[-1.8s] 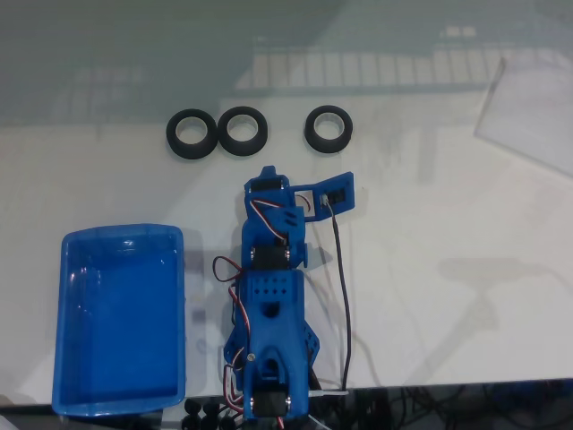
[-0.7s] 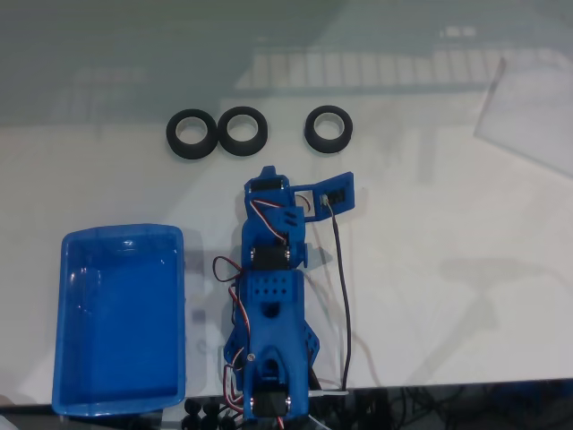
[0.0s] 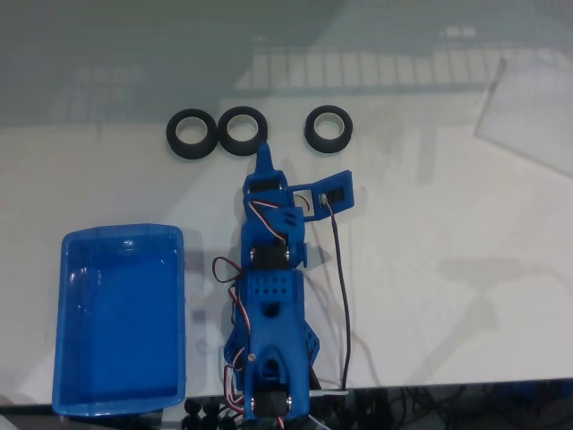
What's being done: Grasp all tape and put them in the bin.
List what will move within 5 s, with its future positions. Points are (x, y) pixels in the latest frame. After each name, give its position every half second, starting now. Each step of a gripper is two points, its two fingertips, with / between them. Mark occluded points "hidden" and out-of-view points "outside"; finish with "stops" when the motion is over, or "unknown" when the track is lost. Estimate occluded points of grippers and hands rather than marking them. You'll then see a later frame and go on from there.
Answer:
black tape roll: (243, 131) (243, 131) (243, 131) (243, 131) (243, 131) hidden (160, 82) (91, 232) (93, 290) (112, 319) (116, 324)
gripper: (270, 178)/(269, 155) (263, 144)/(258, 113) (255, 154)/(245, 128) (255, 157)/(245, 134) (255, 155)/(253, 151) (262, 102)/(261, 97) (171, 110)/(167, 105) (111, 255)/(104, 252) (126, 293)/(119, 292) (125, 277)/(93, 267) (167, 196)/(146, 172)

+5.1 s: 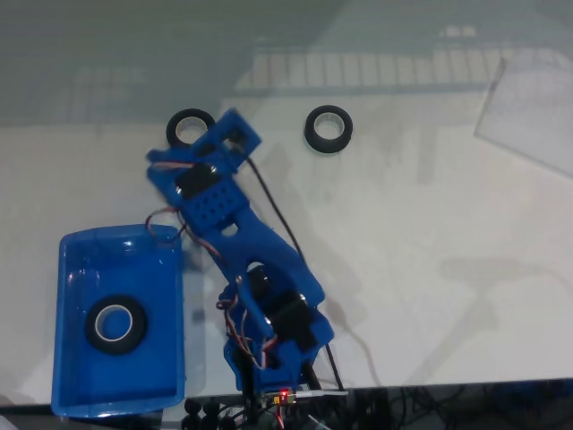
black tape roll: (192, 133) (192, 133) (192, 133) (192, 133) (193, 132) (181, 115) (134, 130) (102, 235) (103, 292) (100, 271) (102, 271)
gripper: (179, 186)/(161, 161) (200, 164)/(189, 138) (204, 156)/(194, 132) (208, 161)/(200, 141) (204, 151)/(202, 147) (202, 125)/(201, 119) (146, 148)/(143, 143) (116, 258)/(110, 256) (134, 294)/(126, 293) (132, 268)/(97, 258) (194, 152)/(184, 122)

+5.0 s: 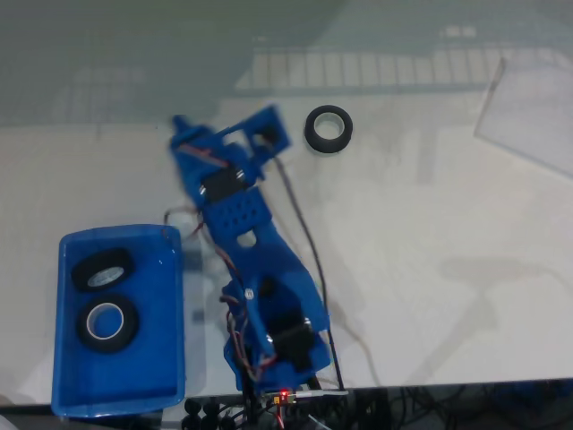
black tape roll: (329, 129) (329, 129) (329, 129) (329, 129) (329, 129) (329, 112) (249, 87) (126, 163) (90, 275) (101, 317) (104, 322)
gripper: (194, 152)/(184, 122) (290, 132)/(303, 104) (306, 146)/(320, 123) (306, 147)/(319, 127) (310, 149)/(318, 137) (313, 144)/(315, 141) (250, 88)/(251, 83) (122, 174)/(119, 169) (118, 300)/(112, 299) (124, 311)/(96, 308) (110, 228)/(82, 211)

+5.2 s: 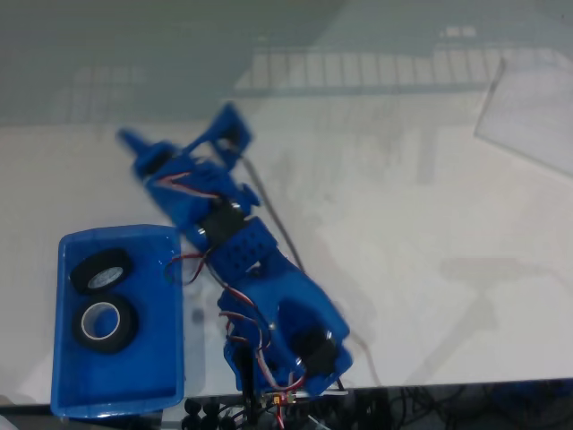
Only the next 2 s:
gripper: (146, 157)/(130, 130) (251, 140)/(251, 138) (263, 177)/(263, 177) (264, 188)/(264, 188) (264, 189)/(264, 189)

